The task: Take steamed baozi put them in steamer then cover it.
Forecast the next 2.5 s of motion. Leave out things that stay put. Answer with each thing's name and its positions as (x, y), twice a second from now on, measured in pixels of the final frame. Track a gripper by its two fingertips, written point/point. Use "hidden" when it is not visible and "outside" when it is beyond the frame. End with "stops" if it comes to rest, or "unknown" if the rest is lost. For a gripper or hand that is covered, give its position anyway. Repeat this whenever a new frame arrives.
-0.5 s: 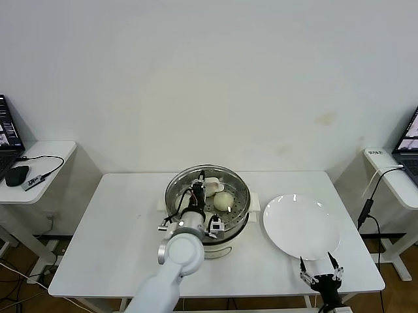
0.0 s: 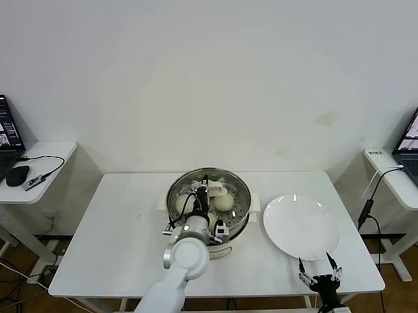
robot's left gripper: (208, 175)/(208, 177) (207, 174)/(207, 176) (208, 171)/(210, 184) (199, 182)/(207, 201) (143, 206)/(172, 217) (114, 245)/(144, 243)
robot's right gripper: (326, 252)/(300, 256) (325, 253)/(300, 257) (325, 253)/(299, 257) (327, 254)/(301, 259) (318, 253)/(293, 259) (313, 254)/(288, 262)

